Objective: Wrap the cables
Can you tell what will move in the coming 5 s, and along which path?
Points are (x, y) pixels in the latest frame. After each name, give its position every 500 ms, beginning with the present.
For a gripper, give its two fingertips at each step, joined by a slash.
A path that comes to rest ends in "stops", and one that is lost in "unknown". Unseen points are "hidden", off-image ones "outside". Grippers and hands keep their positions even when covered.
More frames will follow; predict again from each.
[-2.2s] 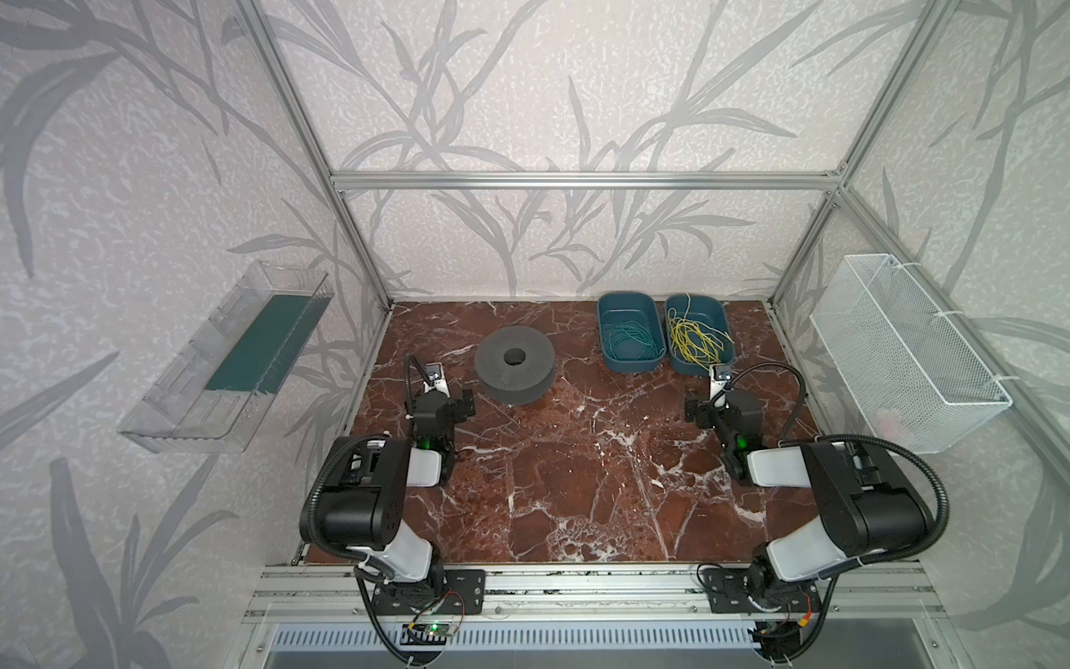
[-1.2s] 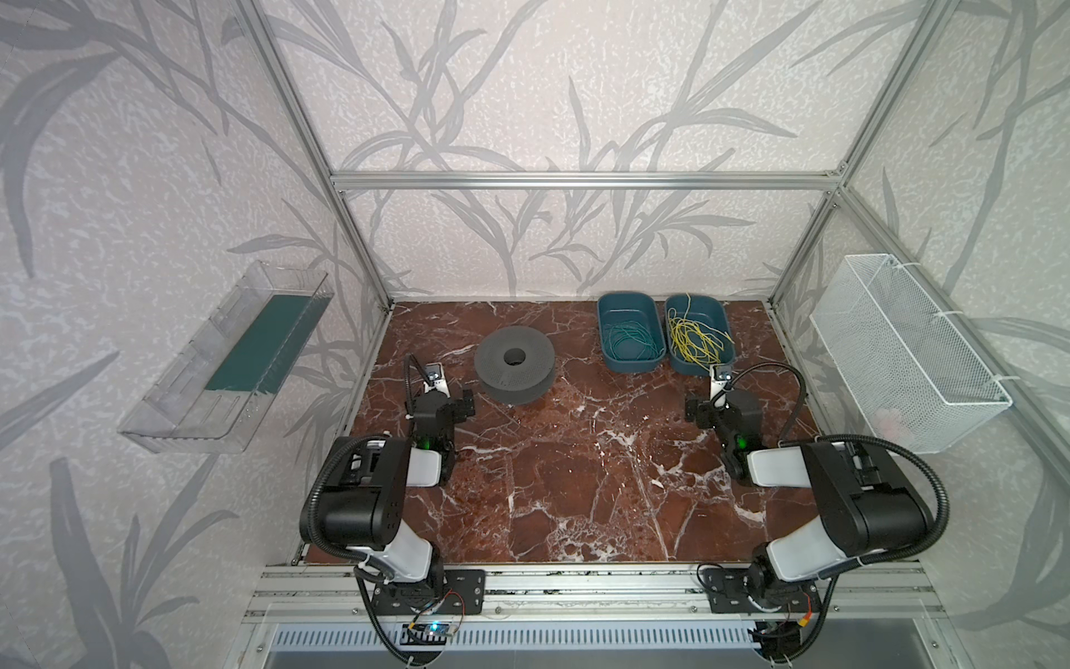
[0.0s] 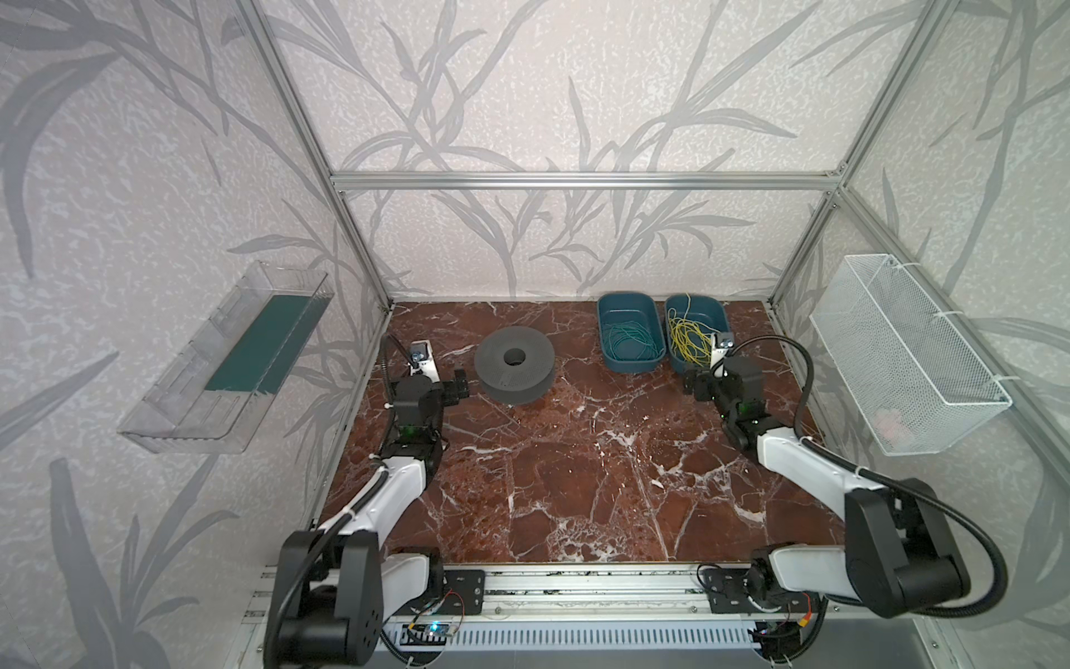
grey spool: (515, 363) (515, 363) (515, 363) (515, 363) (516, 362) (518, 361) (520, 358) (518, 365) (586, 413) (607, 428) (606, 437)
robot's left gripper: (415, 364)/(458, 360) (406, 365)/(438, 341) (433, 416)/(454, 390) (464, 399)/(478, 379) (488, 377)/(495, 362) (492, 370)/(497, 360) (494, 365)/(494, 364) (496, 370)/(496, 370) (560, 416)/(560, 416) (582, 430)/(582, 430) (570, 435)/(571, 435)
robot's right gripper: (689, 361)/(731, 361) (702, 352)/(739, 365) (691, 368)/(716, 377) (669, 382)/(690, 390) (658, 388)/(679, 396) (657, 386)/(676, 393) (661, 387)/(680, 394) (664, 393)/(684, 400) (671, 396)/(693, 402) stops

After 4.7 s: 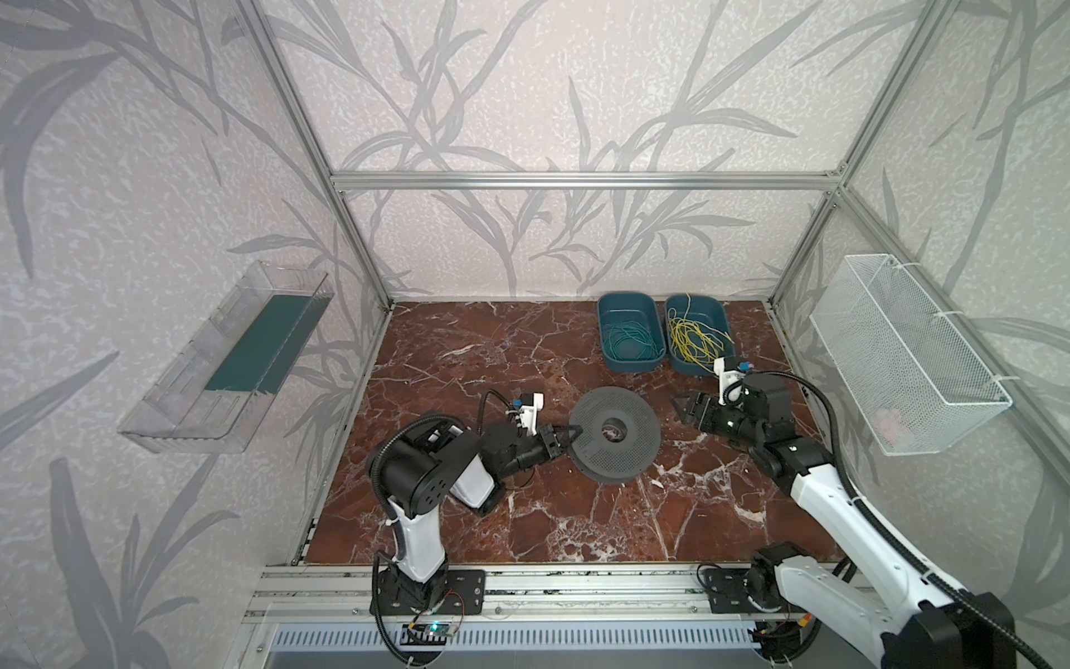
grey spool: (614, 433) (604, 437) (600, 438) stops
robot's left gripper: (581, 432)/(582, 432) (560, 439)/(566, 436) (538, 440)/(547, 434) (484, 426)/(509, 411) (472, 440)/(500, 425) (484, 441)/(512, 426) (481, 430)/(510, 418) (484, 431)/(511, 418) (489, 434)/(515, 421) (495, 428)/(521, 415) (502, 426)/(528, 413)
robot's right gripper: (672, 397)/(694, 403) (670, 398)/(693, 404) (670, 401)/(692, 407) (640, 424)/(657, 428) (628, 431)/(644, 433) (617, 431)/(632, 433) (622, 427)/(642, 427) (650, 375)/(669, 371) (685, 337)/(703, 337) (684, 330)/(702, 328) (693, 329)/(703, 326)

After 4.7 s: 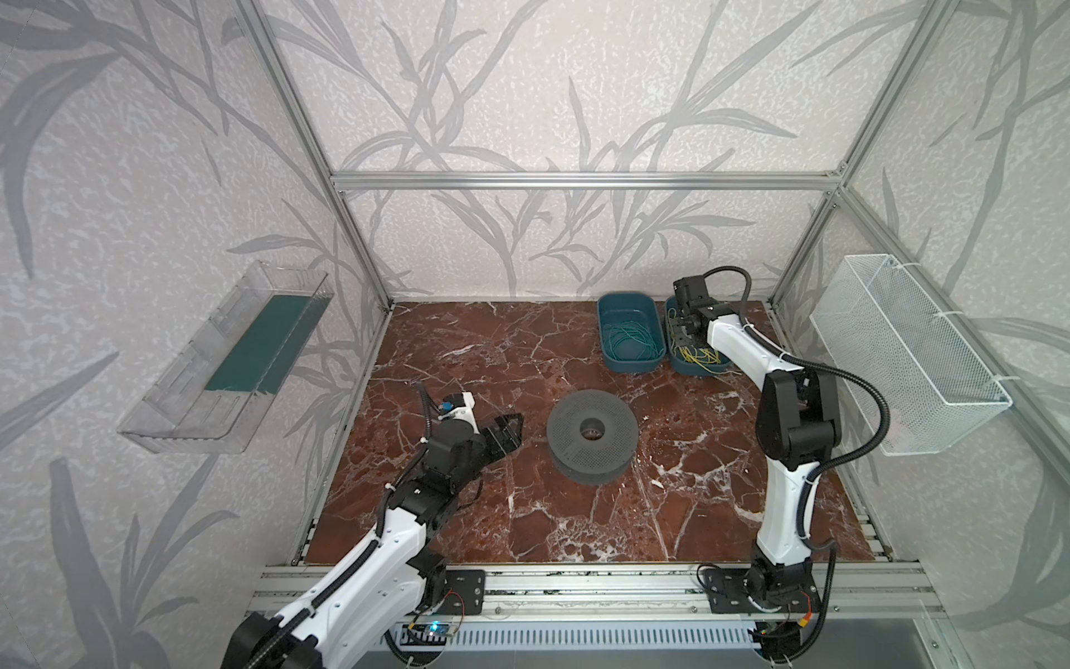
yellow cable: (697, 341) (697, 341) (696, 341) (694, 337) (678, 335) (647, 345) (645, 353) (643, 351) (640, 344) (627, 339) (609, 342)
robot's left gripper: (496, 430)/(522, 416) (503, 424)/(529, 411) (504, 422)/(529, 409) (509, 416)/(534, 405) (531, 370)/(553, 364) (591, 355)/(613, 354) (610, 357)/(625, 356) (621, 355)/(624, 355) (582, 353)/(582, 353) (492, 345)/(492, 345) (450, 354)/(450, 353)
robot's right gripper: (688, 331)/(706, 327) (697, 329)/(703, 327) (708, 324)/(708, 324) (721, 292)/(721, 292) (686, 297)/(686, 297) (659, 332)/(660, 332) (655, 344)/(655, 344) (653, 342)/(653, 342) (707, 332)/(707, 332) (768, 324)/(768, 324) (771, 326)/(771, 326)

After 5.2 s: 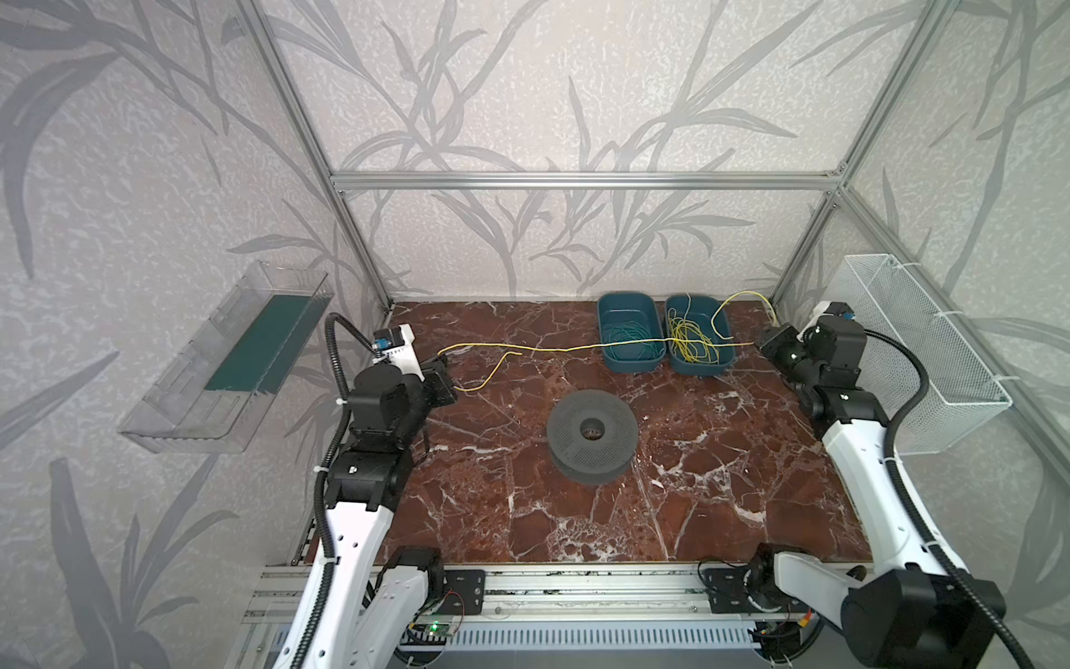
yellow cable: (602, 345) (604, 337) (605, 342) (605, 358) (610, 361) (623, 357) (635, 341) (640, 324) (643, 324) (656, 335) (667, 346)
robot's left gripper: (442, 355)/(442, 355) (462, 348)/(462, 348) (492, 331)/(492, 331) (507, 316)/(507, 316) (521, 325)/(521, 325) (521, 326)/(521, 326) (525, 355)/(525, 355) (540, 387)/(541, 387) (581, 401)/(581, 401) (614, 385)/(614, 385) (638, 381)/(638, 381)
robot's right gripper: (769, 329)/(769, 329) (728, 324)/(729, 325) (701, 297)/(713, 313) (674, 335)/(687, 351) (621, 352)/(629, 378) (621, 350)/(621, 355) (653, 329)/(653, 329) (653, 289)/(653, 289) (654, 278)/(656, 284) (650, 319)/(658, 339) (648, 328)/(654, 347)

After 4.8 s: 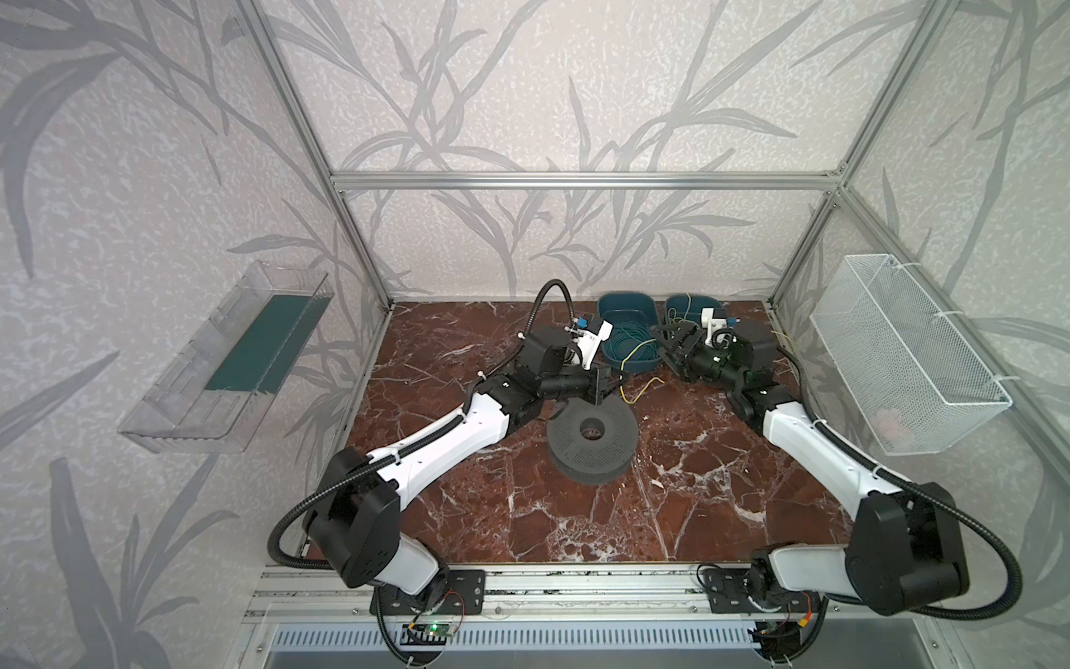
yellow cable: (664, 343) (672, 350) (675, 336) (674, 336) (676, 337) (676, 339) (663, 335) (647, 328) (647, 329) (647, 327) (647, 320)
robot's left gripper: (631, 378)/(631, 378) (642, 383)/(643, 383) (597, 401)/(618, 418) (604, 390)/(627, 412) (618, 367)/(639, 385) (640, 375)/(643, 378) (621, 389)/(621, 389) (619, 401)/(619, 401) (630, 424)/(630, 424) (597, 454)/(613, 478) (601, 366)/(632, 397)
robot's right gripper: (651, 329)/(658, 348) (633, 347)/(633, 347) (640, 337)/(640, 337) (640, 335)/(640, 335) (644, 339)/(644, 339) (648, 338)/(648, 338) (648, 321)/(648, 321) (627, 310)/(627, 310) (625, 320)/(625, 320) (646, 296)/(646, 296) (617, 312)/(617, 312)

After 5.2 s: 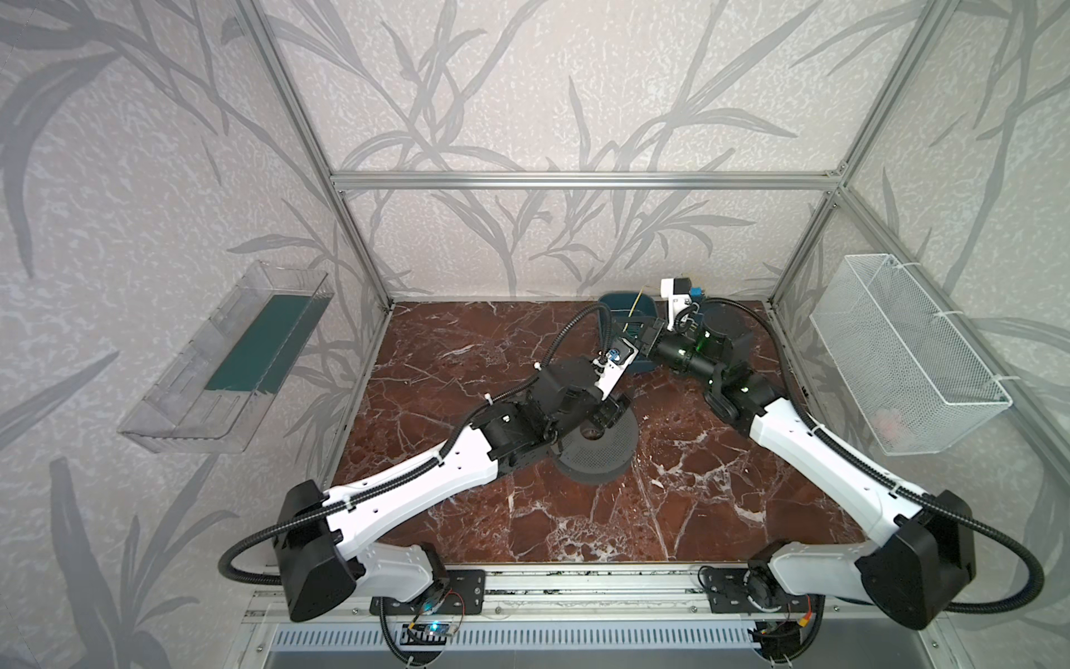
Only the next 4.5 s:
yellow cable: (647, 318) (650, 319) (644, 326) (645, 333) (645, 334) (645, 331) (647, 336) (635, 339) (612, 338) (588, 338)
robot's left gripper: (609, 361)/(635, 385) (618, 359)/(618, 359) (591, 370)/(591, 370) (585, 380)/(585, 380) (580, 380)/(580, 380) (572, 383)/(572, 383) (532, 375)/(532, 375) (516, 377)/(516, 377) (471, 365)/(499, 382) (453, 342)/(494, 364)
robot's right gripper: (613, 320)/(613, 320) (620, 322)/(620, 322) (677, 279)/(680, 285) (703, 326)/(710, 349) (699, 338)/(701, 367) (694, 327)/(694, 328) (746, 294)/(746, 294) (741, 298)/(741, 298) (667, 312)/(667, 312) (651, 289)/(651, 289)

